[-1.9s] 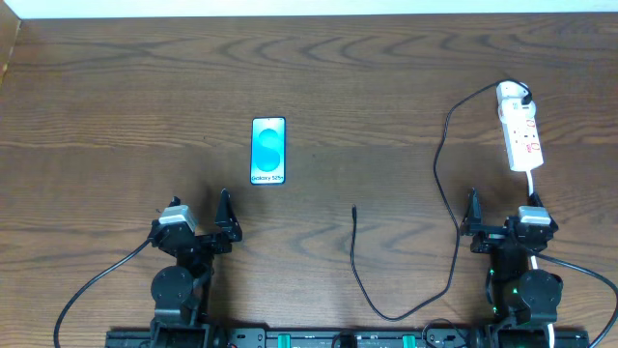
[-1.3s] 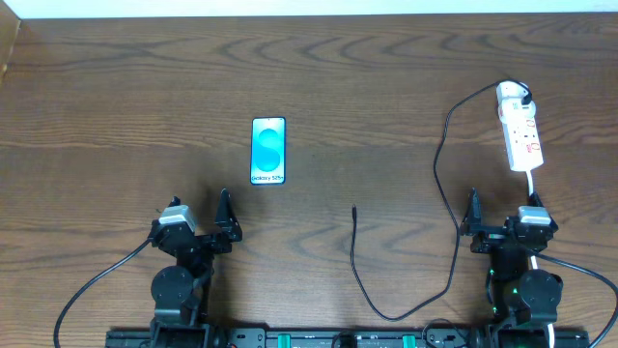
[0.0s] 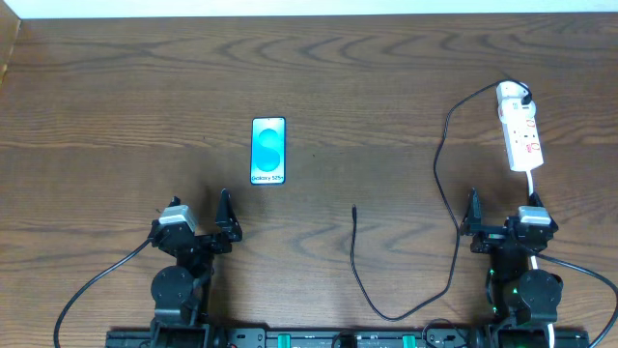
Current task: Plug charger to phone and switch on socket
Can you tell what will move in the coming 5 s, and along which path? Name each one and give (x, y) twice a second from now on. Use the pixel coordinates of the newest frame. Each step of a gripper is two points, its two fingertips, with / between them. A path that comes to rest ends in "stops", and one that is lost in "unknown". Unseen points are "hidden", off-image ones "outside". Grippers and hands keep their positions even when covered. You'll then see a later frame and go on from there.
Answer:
left gripper: (176, 197)/(225, 189) (176, 197)/(225, 189) (176, 197)/(225, 189) (176, 197)/(225, 189) (176, 197)/(225, 189) (176, 197)/(225, 189) (171, 197)/(222, 189) (159, 183)/(216, 177) (158, 136)/(225, 132) (177, 110)/(244, 106) (194, 119)/(256, 117)

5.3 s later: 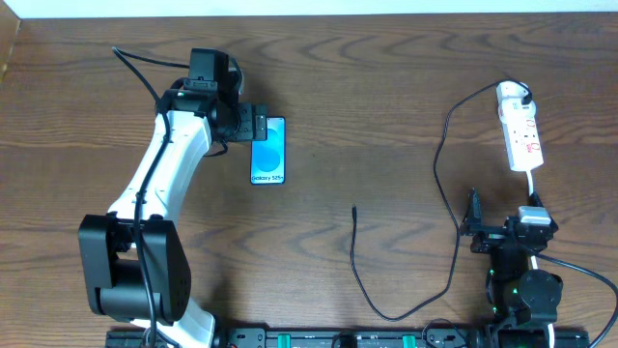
left gripper: (204, 125)/(263, 123) (211, 122)/(269, 120) (233, 131)/(287, 130) (246, 143)/(297, 143) (247, 143)/(297, 144) (247, 143)/(297, 144) (247, 143)/(297, 144) (243, 143)/(291, 144) stops

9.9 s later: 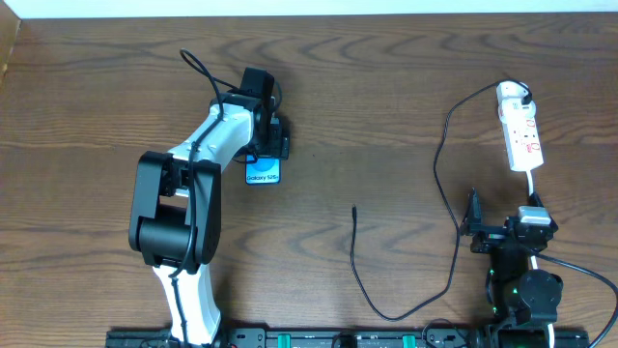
blue-screen Galaxy phone: (264, 151) (263, 151) (263, 151) (263, 151) (263, 151) (263, 151) (263, 153) (262, 147) (285, 141) (321, 126) (342, 111)
left gripper: (242, 146)/(283, 147) (243, 146)/(282, 147) (244, 146)/(282, 147) (244, 146)/(281, 147) (244, 146)/(281, 147) (244, 146)/(281, 147) (244, 148)/(281, 149) (243, 144)/(282, 145) (269, 140)/(303, 139) (309, 132)/(334, 118) (335, 125)/(349, 92)

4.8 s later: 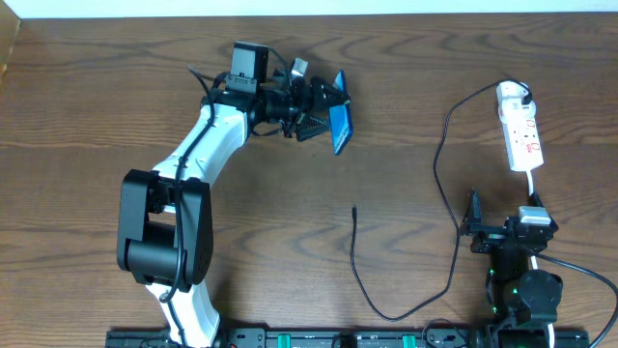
blue-screen Galaxy phone: (341, 112) (345, 108) (349, 83) (346, 81) (346, 80) (346, 80) (346, 80) (345, 79) (341, 75) (332, 68) (323, 61)
left gripper: (331, 126)/(350, 99) (341, 123)/(349, 82) (347, 101)/(350, 55) (344, 100)/(347, 53) (344, 100)/(347, 53) (344, 100)/(347, 53) (344, 100)/(347, 53) (343, 99)/(346, 52) (341, 95)/(342, 49) (332, 88)/(334, 44) (323, 81)/(327, 39)

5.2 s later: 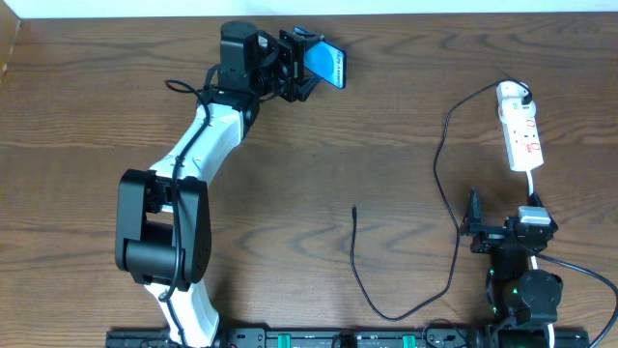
blue-screen Galaxy phone: (320, 58) (316, 55) (316, 55) (315, 57) (312, 68) (317, 81) (328, 88) (342, 93) (354, 97) (360, 96) (362, 98)
left gripper: (320, 78)/(323, 37) (315, 75)/(320, 35) (315, 75)/(320, 35) (314, 77)/(319, 37) (311, 88)/(316, 46) (312, 99)/(319, 58) (321, 105)/(331, 65) (333, 110)/(344, 71) (344, 114)/(357, 75) (351, 112)/(363, 74) (352, 113)/(365, 74)
right gripper: (474, 189)/(534, 191) (487, 177)/(553, 181) (491, 154)/(560, 156) (471, 79)/(534, 68) (410, 66)/(421, 57) (359, 85)/(358, 78) (348, 94)/(347, 88) (346, 100)/(345, 93) (345, 105)/(344, 98) stops

